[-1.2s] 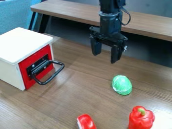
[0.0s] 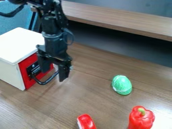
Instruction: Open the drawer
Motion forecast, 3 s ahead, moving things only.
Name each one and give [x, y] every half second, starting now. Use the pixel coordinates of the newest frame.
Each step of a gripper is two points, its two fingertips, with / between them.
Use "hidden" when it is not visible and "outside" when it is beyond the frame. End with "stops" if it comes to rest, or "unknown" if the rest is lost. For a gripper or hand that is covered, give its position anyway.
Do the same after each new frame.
red-fronted wooden drawer with black handle: [21, 61] [21, 61] [21, 61] [23, 62] [33, 67] [43, 71] [53, 75]
black robot gripper: [45, 72]/[62, 81] [40, 74]/[56, 83] [41, 79]/[57, 88] [46, 84]/[61, 94] [58, 90]/[73, 101] [70, 96]/[85, 108] [82, 102]/[97, 114]

